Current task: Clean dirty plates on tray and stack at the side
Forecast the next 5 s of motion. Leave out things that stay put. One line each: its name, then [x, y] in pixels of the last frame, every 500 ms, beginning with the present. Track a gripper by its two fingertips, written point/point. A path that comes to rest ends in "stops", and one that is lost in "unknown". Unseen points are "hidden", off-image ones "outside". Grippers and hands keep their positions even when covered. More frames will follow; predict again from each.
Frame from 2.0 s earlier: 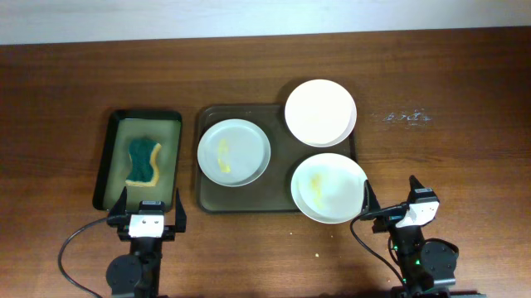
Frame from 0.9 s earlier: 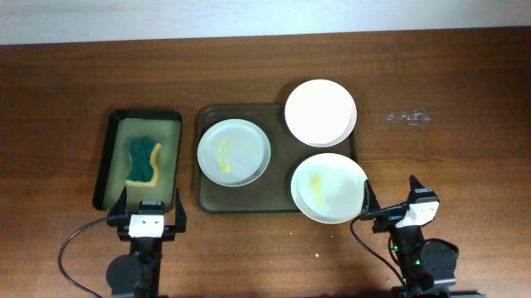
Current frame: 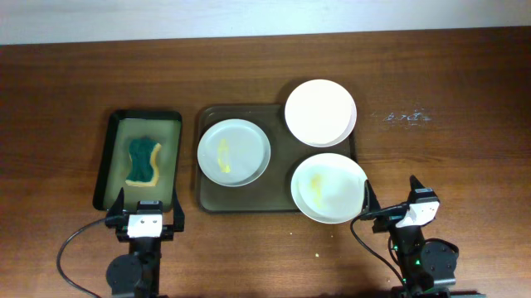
green and yellow sponge: [144, 162] [144, 162] [144, 162] [144, 162] [144, 162] [143, 163] [143, 166] [158, 152] [214, 143] [224, 172] [222, 168]
robot's left gripper: [124, 190]/[171, 189] [99, 179]/[154, 175] [110, 115]/[163, 123] [153, 108]/[193, 116] [114, 131]/[156, 120] [114, 141]/[150, 134] [138, 168]/[151, 165] [151, 129]/[151, 129] [216, 145]/[216, 145] [229, 170]/[229, 170] [228, 171]/[228, 171]
robot's right gripper: [368, 181]/[410, 177] [373, 174]/[418, 166] [363, 140]/[407, 135] [316, 123]/[346, 124] [261, 139]/[279, 139] [267, 149]/[267, 149] [267, 149]/[267, 149] [266, 150]/[266, 150] [267, 154]/[267, 154] [268, 157]/[268, 157] [267, 162]/[267, 162]

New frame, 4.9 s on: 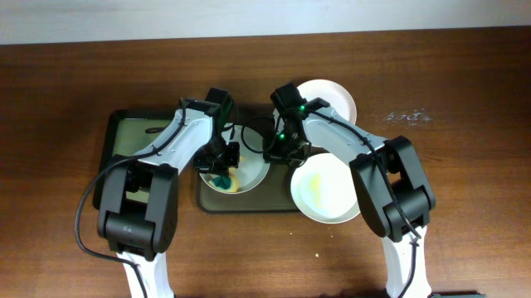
green and yellow sponge: [223, 175] [217, 143] [237, 152] [223, 166] [219, 150] [228, 151] [236, 152] [238, 149] [228, 141] [216, 134] [196, 130]
pale blue plate: [235, 159] [233, 153] [232, 162] [231, 170] [226, 166] [236, 161] [247, 156] [253, 153] [253, 152] [253, 153] [260, 153]
robot's left gripper: [226, 175]/[226, 175] [211, 138]/[211, 138] [236, 148]/[236, 148] [240, 170]/[240, 170] [208, 155]/[208, 155] [223, 135]/[223, 135] [234, 163]/[234, 163] [228, 131]/[228, 131] [261, 164]/[261, 164] [206, 124]/[206, 124] [207, 128]/[207, 128]
robot's right gripper: [267, 161]/[267, 161] [266, 160]/[266, 160] [266, 164]/[266, 164] [265, 167]/[265, 167] [257, 171]/[257, 171] [281, 163]/[282, 163] [284, 161]/[284, 161] [286, 156]/[286, 156] [288, 159]/[288, 159] [288, 159]/[288, 159] [293, 145]/[293, 145]

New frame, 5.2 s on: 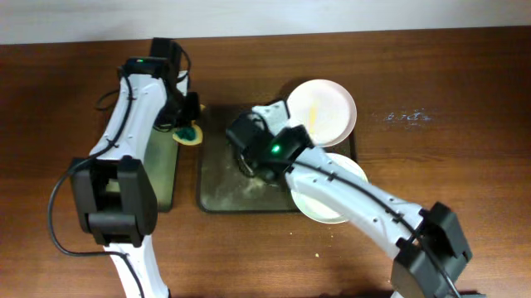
green and yellow sponge: [188, 127] [187, 127] [191, 128] [199, 128] [203, 128] [203, 129] [201, 132] [194, 127] [190, 125] [193, 131] [227, 150]
pale blue plate: [264, 151] [270, 124] [308, 145] [388, 130] [408, 153] stops
cream white plate: [329, 188] [329, 188] [329, 188] [329, 188] [329, 188] [329, 189] [321, 192] [282, 176] [259, 166] stops
robot's left gripper: [189, 124]/[189, 124] [187, 124]/[187, 124] [188, 124]/[188, 124] [204, 124]/[204, 124] [204, 124]/[204, 124] [204, 124]/[204, 124] [202, 134]/[202, 134] [189, 117]/[189, 117] [186, 122]/[186, 122] [192, 129]/[192, 129] [227, 147]/[227, 147]
robot's right gripper: [298, 138]/[298, 137] [294, 122]/[294, 122] [302, 141]/[302, 141] [450, 158]/[450, 158] [430, 158]/[443, 167] [359, 198]/[369, 201] [361, 196]/[361, 196] [294, 169]/[294, 169] [298, 154]/[315, 156] [302, 156]/[319, 158] [287, 163]/[297, 164]

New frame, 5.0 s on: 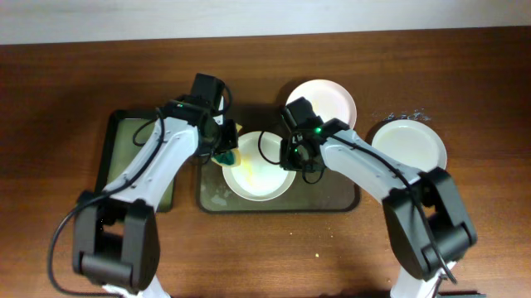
green and yellow sponge: [227, 149] [235, 159] [242, 156] [245, 156] [239, 168] [238, 163] [228, 143] [214, 132] stops
cream white plate: [259, 166] [250, 165] [251, 158] [252, 158] [249, 171] [248, 171] [251, 173] [266, 169] [291, 153] [315, 137] [370, 141]
robot's left gripper: [226, 145]/[226, 145] [228, 151]/[228, 151] [250, 184]/[250, 184] [232, 151]/[232, 151] [246, 147]/[246, 147] [254, 178]/[254, 178] [216, 131]/[216, 131] [216, 127]/[216, 127] stops
robot's right gripper: [287, 162]/[297, 162] [284, 165]/[284, 165] [284, 166]/[284, 166] [281, 166]/[281, 166] [285, 172]/[285, 172] [284, 176]/[284, 176] [285, 177]/[285, 177] [317, 155]/[317, 155] [318, 134]/[318, 134] [329, 144]/[329, 143] [446, 149]/[446, 149]

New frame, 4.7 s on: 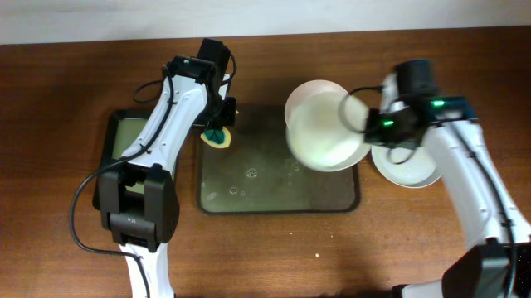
green and yellow sponge: [217, 131] [217, 131] [218, 128] [218, 128] [223, 129] [234, 137] [246, 159] [255, 176] [257, 159] [251, 144] [258, 149]
cream white plate: [327, 130] [408, 151] stops
pale pink plate: [320, 113] [320, 113] [320, 113] [308, 144] [302, 152] [281, 159] [262, 169] [263, 168] [262, 156] stops
robot's left gripper: [218, 125]/[218, 125] [218, 125]/[218, 125] [219, 123]/[219, 123] [219, 123]/[219, 123] [221, 123]/[221, 123] [235, 126]/[235, 126] [250, 150]/[250, 150] [257, 180]/[257, 180] [261, 161]/[261, 161] [254, 130]/[254, 130] [259, 153]/[259, 153]
robot's right gripper: [374, 135]/[374, 135] [444, 161]/[452, 166] [351, 113]/[363, 118] [305, 167]/[319, 168] [331, 144]/[345, 146] [318, 160]/[319, 160] [295, 169]/[295, 169] stops

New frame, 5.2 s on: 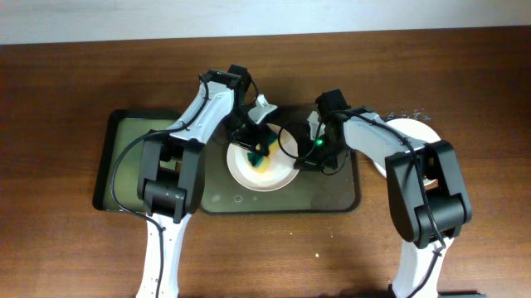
green and yellow sponge: [263, 154] [257, 150] [243, 148] [238, 128] [231, 119] [223, 110] [223, 110] [223, 110] [222, 112] [222, 112] [222, 120]
pale pink plate: [263, 157] [261, 158] [260, 160] [270, 149] [290, 138] [310, 127] [302, 135] [283, 153] [264, 168] [261, 171] [262, 164]
robot's left gripper: [268, 153]/[268, 153] [235, 143]/[235, 143] [261, 147]/[261, 147] [215, 100]/[215, 100] [221, 103]/[221, 103] [222, 103]/[222, 103] [222, 104]/[222, 104] [222, 104]/[222, 104] [221, 105]/[221, 105] [221, 105]/[221, 105] [220, 112]/[220, 112]
robot's right gripper: [296, 168]/[296, 168] [292, 167]/[292, 167] [294, 170]/[294, 170] [295, 169]/[295, 169] [333, 143]/[333, 143] [336, 128]/[336, 128] [330, 134]/[330, 134] [314, 158]/[314, 158] [291, 169]/[298, 170] [284, 145]/[296, 139] [293, 159]/[294, 159]

